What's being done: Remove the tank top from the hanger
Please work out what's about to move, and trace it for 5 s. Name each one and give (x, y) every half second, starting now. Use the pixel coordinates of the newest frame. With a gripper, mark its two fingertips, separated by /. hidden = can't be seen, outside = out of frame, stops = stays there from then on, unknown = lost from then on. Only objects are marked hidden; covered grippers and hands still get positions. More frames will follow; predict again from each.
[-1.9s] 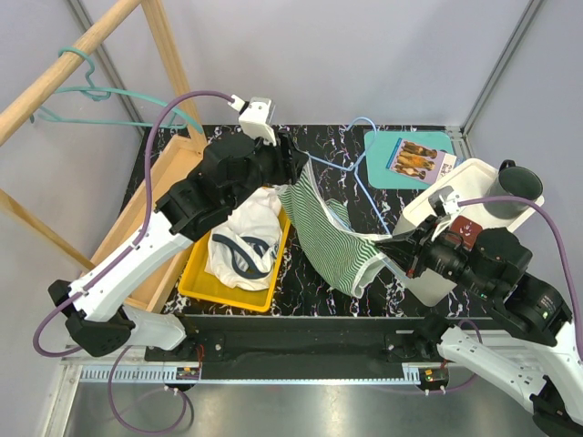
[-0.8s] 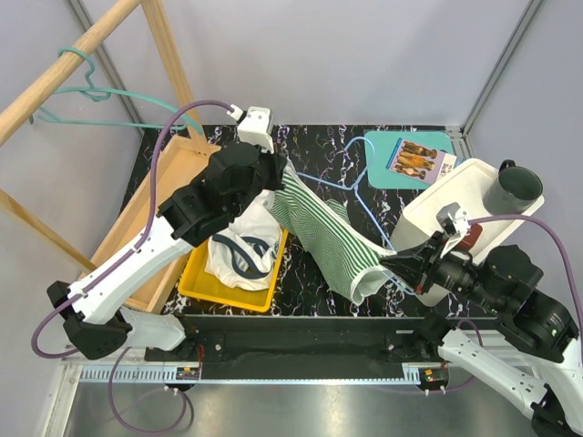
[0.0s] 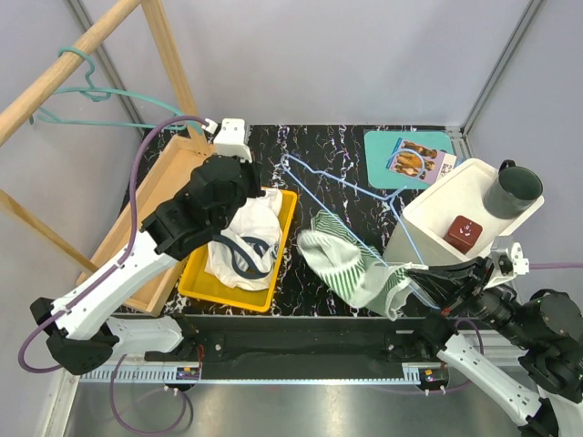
green and white striped tank top: (354, 266) (351, 284) (346, 266) (341, 257) (334, 252) (332, 257) stops
light blue wire hanger: (371, 217) (340, 176) (313, 155) (298, 142) (292, 127) (283, 113) (277, 131) (271, 145) (286, 130) (284, 106) (210, 89)
robot's left gripper: (260, 165)/(260, 165) (273, 175)/(292, 183) (318, 172)/(334, 179) (321, 159)/(338, 164) (333, 150)/(334, 150) (325, 138)/(325, 138) (321, 139)/(321, 139) (308, 146)/(309, 146) (306, 150)/(311, 147) (291, 167)/(303, 172) (255, 231)/(266, 244)
robot's right gripper: (408, 265)/(408, 265) (368, 225)/(368, 225) (349, 207)/(349, 207) (338, 200)/(338, 200) (328, 192)/(328, 192) (322, 204)/(346, 188) (335, 215)/(360, 199) (332, 211)/(343, 202) (330, 205)/(330, 205) (332, 176)/(332, 176) (277, 145)/(277, 145)

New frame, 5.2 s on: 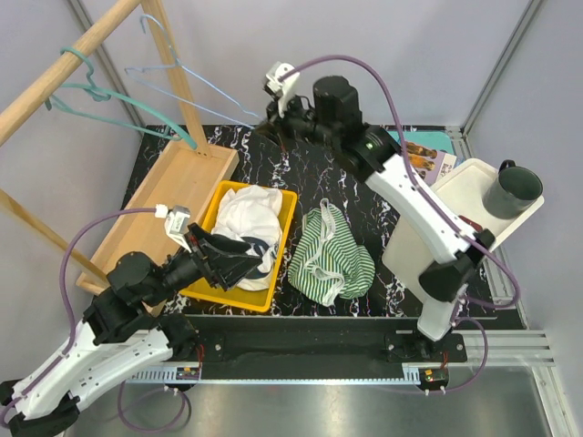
green and white striped tank top: (331, 257) (331, 257) (331, 257) (331, 257) (331, 257) (330, 257) (330, 257) (327, 254) (314, 246) (265, 233) (245, 244)
light blue wire hanger: (185, 85) (153, 79) (119, 91) (123, 97) (124, 101) stops
robot's left gripper: (250, 245)/(261, 257) (232, 255)/(242, 268) (228, 261)/(237, 273) (227, 264)/(237, 275) (233, 265)/(244, 274) (250, 267)/(264, 273) (258, 266)/(272, 272) (259, 266)/(272, 272) (255, 265)/(268, 271) (226, 257)/(235, 264) (216, 258)/(229, 263)
robot's right gripper: (257, 129)/(257, 129) (224, 121)/(224, 121) (191, 131)/(191, 131) (186, 141)/(188, 139) (211, 163)/(235, 141) (288, 244)/(315, 229) (316, 278)/(343, 266) (322, 273)/(331, 270) (320, 247)/(323, 246) (268, 235)/(270, 234) (248, 243)/(250, 244)

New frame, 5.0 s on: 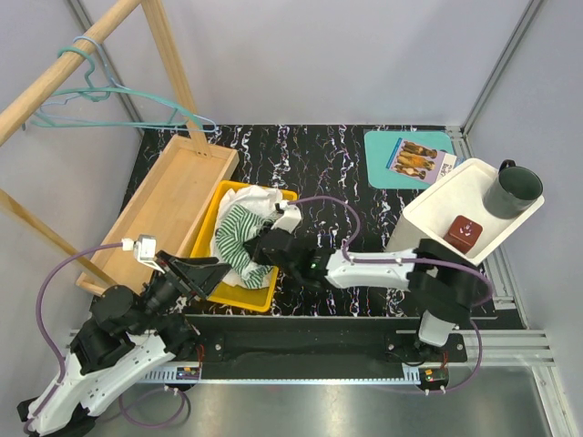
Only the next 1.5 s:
robot's left gripper: (217, 258)/(229, 263) (213, 260)/(227, 264) (224, 259)/(238, 262) (268, 279)/(278, 282)
robot's right gripper: (248, 244)/(251, 244) (236, 253)/(257, 252) (258, 244)/(287, 237) (307, 286)/(329, 280)

